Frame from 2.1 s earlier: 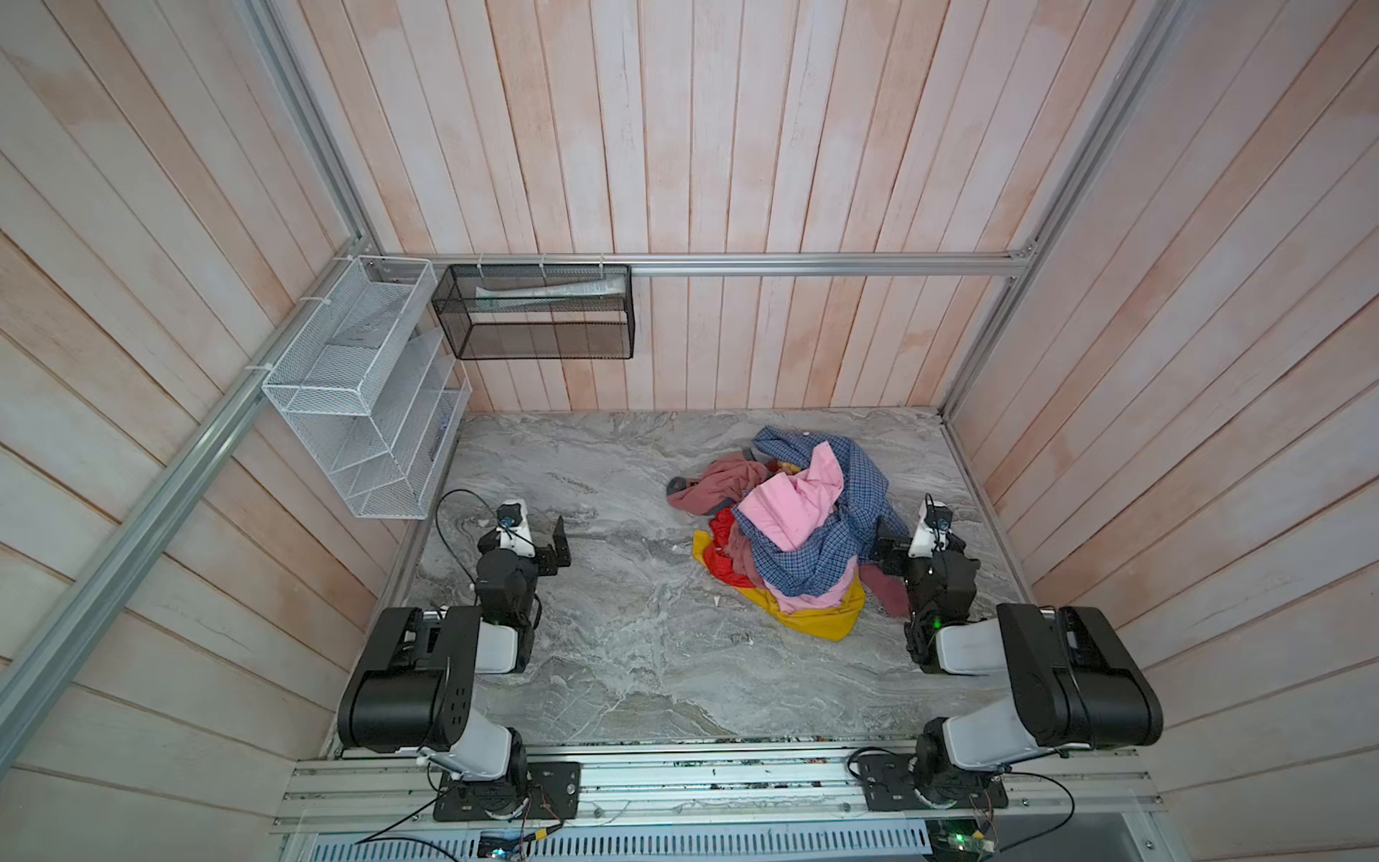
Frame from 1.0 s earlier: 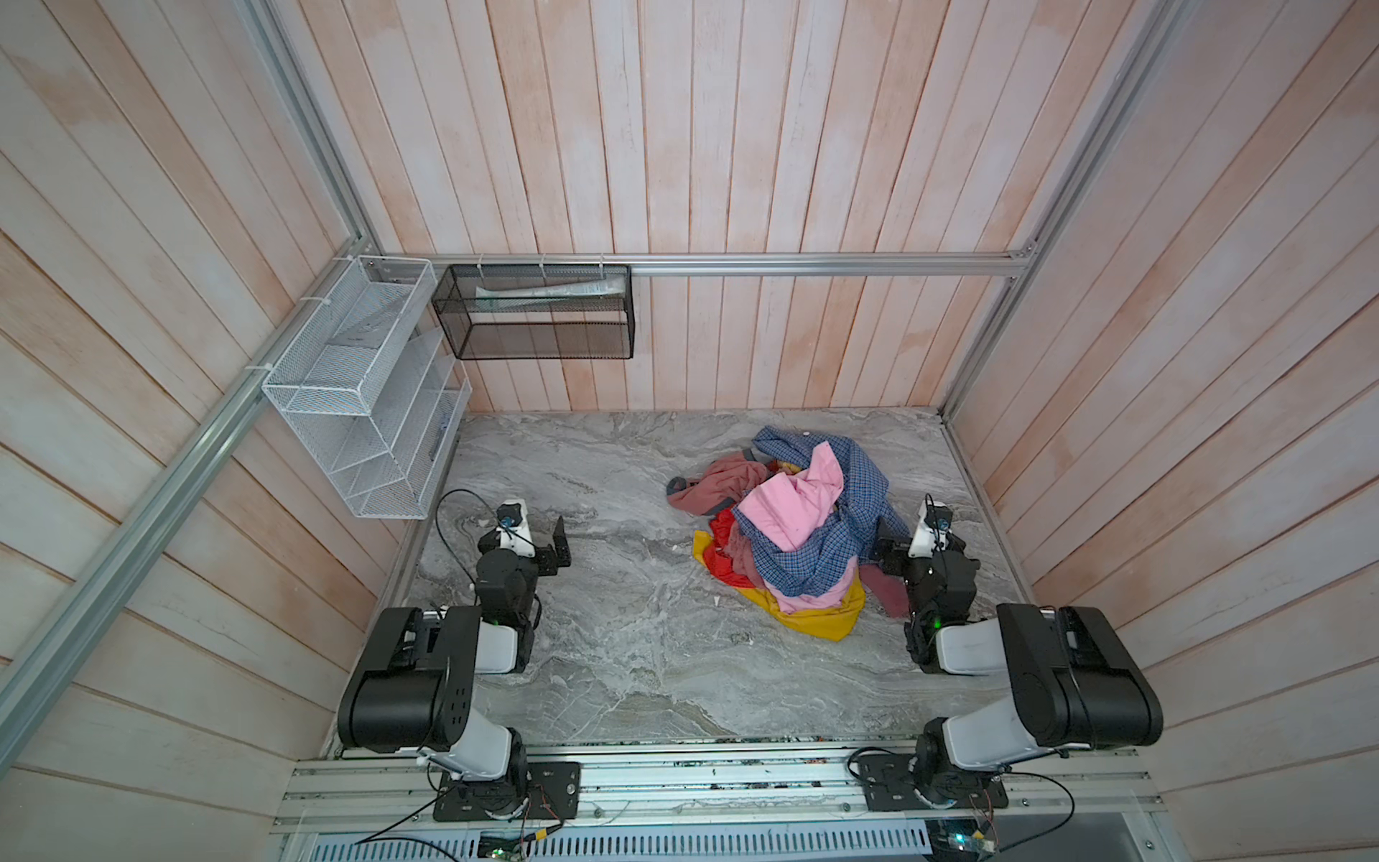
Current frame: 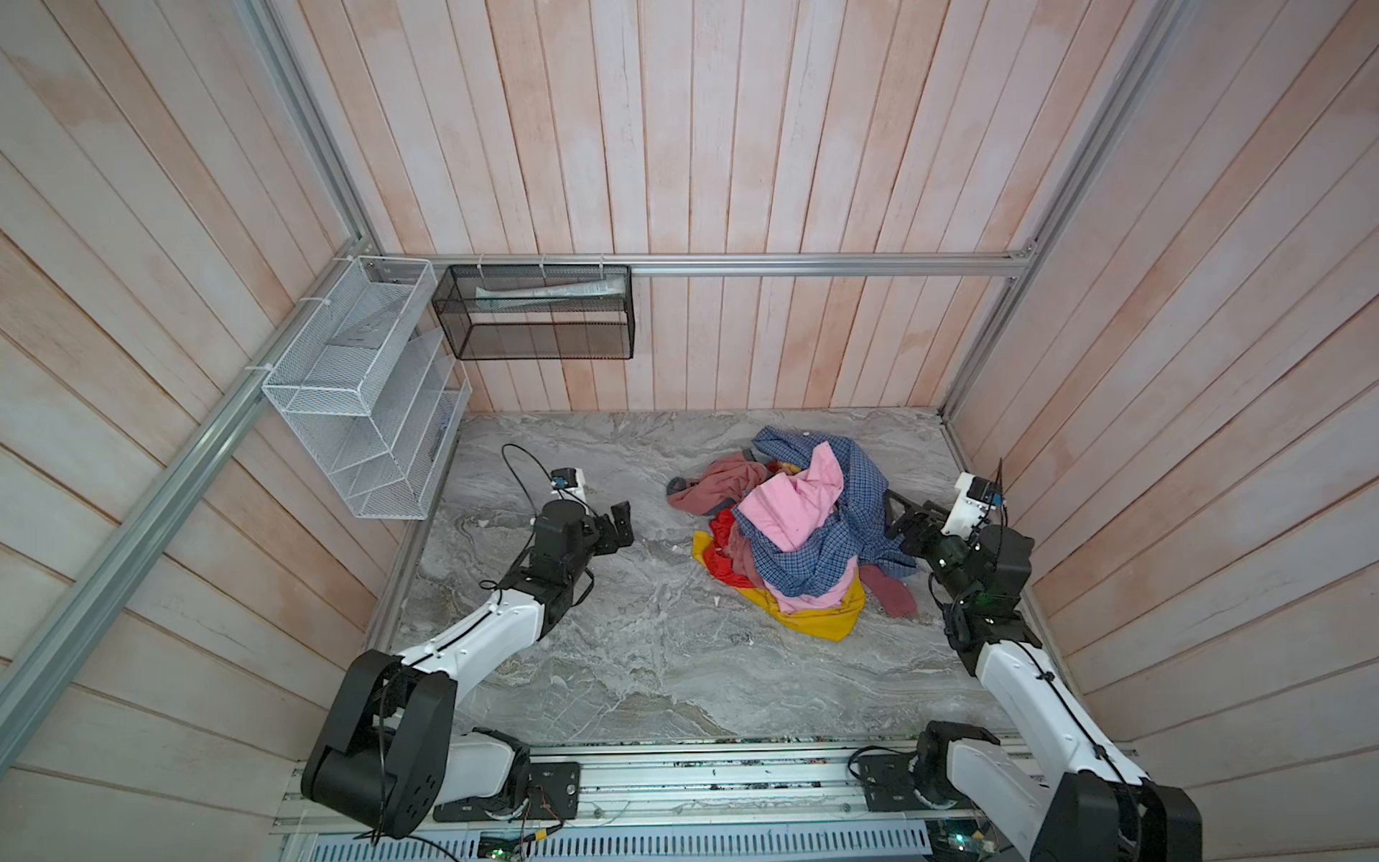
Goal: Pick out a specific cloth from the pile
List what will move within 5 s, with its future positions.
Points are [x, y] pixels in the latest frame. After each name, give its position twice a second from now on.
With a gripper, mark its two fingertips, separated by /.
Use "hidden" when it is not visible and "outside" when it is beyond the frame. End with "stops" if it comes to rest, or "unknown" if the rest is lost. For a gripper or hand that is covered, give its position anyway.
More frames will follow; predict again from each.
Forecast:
red cloth: [735, 547] [735, 547] [735, 547] [735, 547] [735, 543] [735, 534] [735, 514] [733, 499] [725, 485] [718, 475] [702, 470]
robot's left gripper: [580, 513]/[628, 506] [679, 555]/[712, 562] [708, 570]/[731, 575] [722, 570]/[727, 571] [728, 556]/[729, 556] [735, 531]/[737, 531] [750, 495]/[752, 496] [745, 478]/[747, 478] [727, 447]/[728, 447] [702, 430]/[704, 430] [675, 404]/[678, 404]
robot's right gripper: [886, 492]/[923, 504] [810, 523]/[847, 514] [780, 539]/[819, 520] [765, 540]/[807, 517] [756, 546]/[797, 520] [754, 548]/[796, 522] [760, 533]/[798, 516] [769, 526]/[809, 514] stops

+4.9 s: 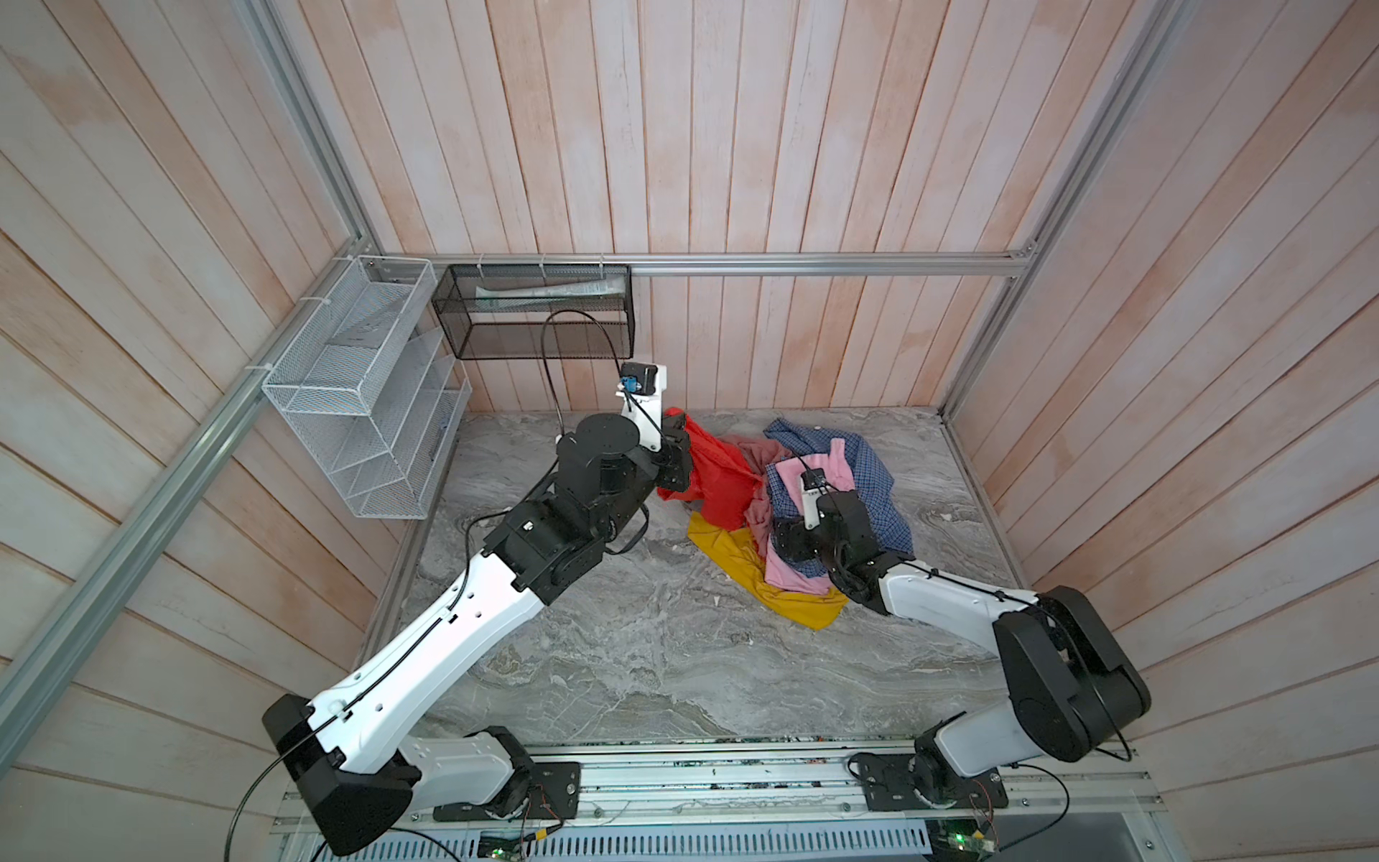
red cloth: [709, 470] [664, 470] [603, 467] [566, 424] [564, 453] [581, 506] [585, 526] stops
robot's left gripper: [680, 416]/[682, 416] [641, 366]/[644, 367] [578, 292]/[581, 292] [512, 224]/[516, 224] [520, 268]/[523, 268] [549, 397]/[550, 397] [566, 485]/[567, 485] [608, 537]/[609, 536] [588, 562]/[631, 554] [577, 507]/[630, 509] [588, 545]/[637, 552]
robot's right gripper: [775, 523]/[817, 514] [776, 523]/[819, 515] [779, 520]/[828, 513] [796, 504]/[848, 499] [814, 501]/[869, 497] [818, 504]/[873, 499] [819, 506]/[874, 502] [819, 507]/[874, 503] [820, 511]/[875, 506] [828, 509]/[884, 504] [832, 508]/[888, 504]

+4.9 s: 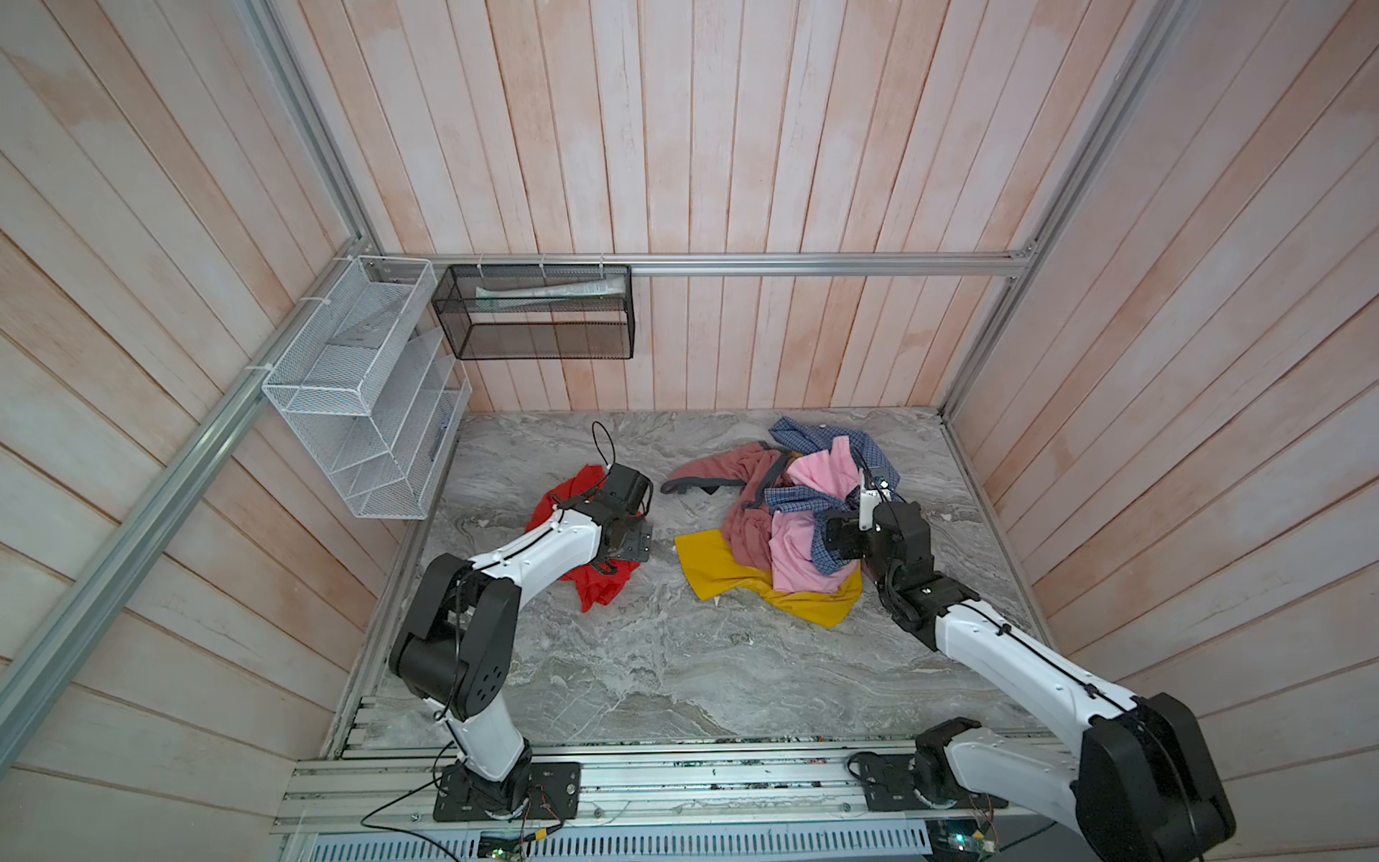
red cloth: [586, 534] [590, 531] [606, 516] [584, 472] [526, 459] [548, 519] [554, 540] [554, 541] [554, 541] [552, 539] [553, 528]
robot's left gripper: [586, 537]/[637, 544] [597, 553]/[627, 557] [599, 527]/[604, 527] [563, 478]/[569, 477] [515, 464]/[521, 462] [537, 516]/[541, 515] [555, 554]/[565, 551] [545, 553]/[586, 537] [530, 531]/[582, 511] [518, 553]/[570, 532] [548, 570]/[580, 558]
robot's right gripper: [831, 509]/[887, 504] [837, 511]/[894, 508] [839, 512]/[896, 509] [842, 507]/[900, 505] [843, 506]/[901, 504] [847, 505]/[906, 503] [848, 506]/[907, 503] [855, 505]/[915, 503] [867, 515]/[928, 516] [863, 526]/[922, 525] [862, 528]/[920, 526]

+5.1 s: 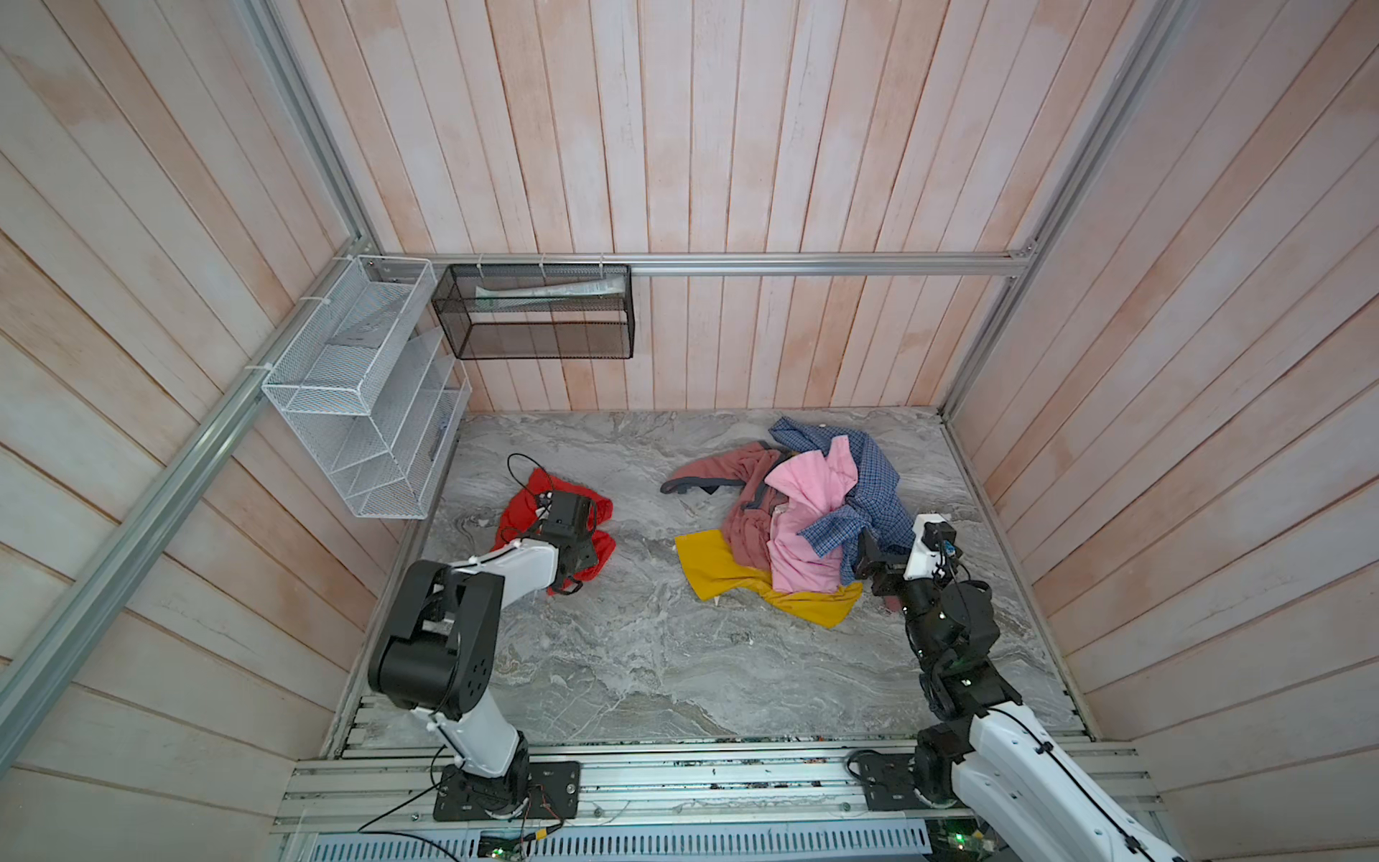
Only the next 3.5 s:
red cloth: [554, 526] [564, 483] stops
blue checkered cloth: [858, 493] [851, 499] [847, 503] [828, 532] stops
robot's left gripper: [551, 561]/[582, 550] [565, 504]/[593, 495] [550, 516]/[596, 502] [542, 500]/[591, 487] [525, 520]/[578, 508] [495, 549]/[550, 534] [480, 543]/[534, 527] [495, 526]/[548, 516]
robot's right gripper: [862, 527]/[920, 525] [837, 533]/[890, 518] [836, 536]/[889, 519] [772, 540]/[813, 507] [804, 531]/[853, 504] [889, 548]/[946, 553] [892, 533]/[942, 541] [886, 518]/[939, 526]

